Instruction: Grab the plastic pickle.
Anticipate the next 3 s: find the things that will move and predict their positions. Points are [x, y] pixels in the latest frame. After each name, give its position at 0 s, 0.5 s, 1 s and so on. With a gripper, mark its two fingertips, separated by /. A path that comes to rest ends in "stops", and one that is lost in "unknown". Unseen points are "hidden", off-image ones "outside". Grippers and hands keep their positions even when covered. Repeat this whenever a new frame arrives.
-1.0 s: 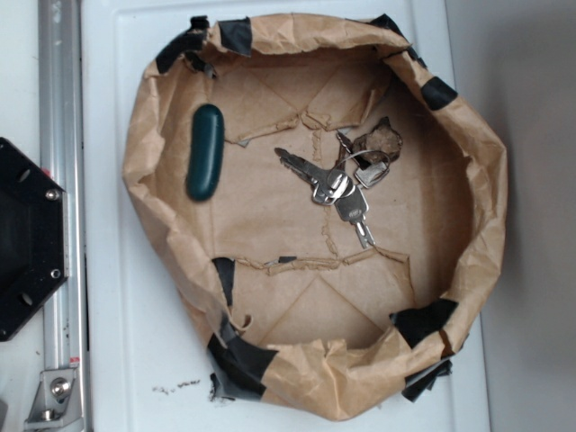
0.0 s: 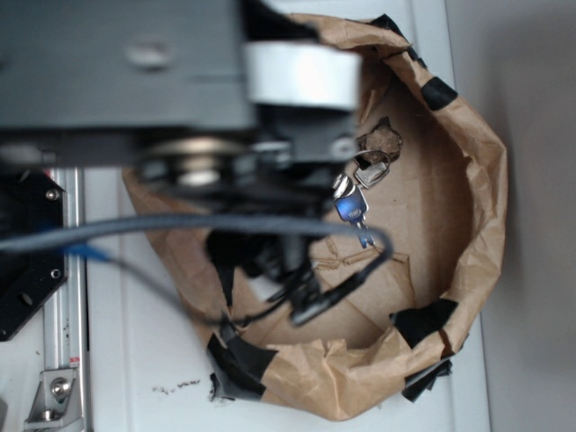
black robot gripper: [218, 185]/[299, 200] [239, 158]/[309, 174] [191, 148]/[258, 164] [175, 143]/[237, 160] [183, 145]/[229, 157] [187, 146]/[226, 157] [196, 152]/[232, 164]

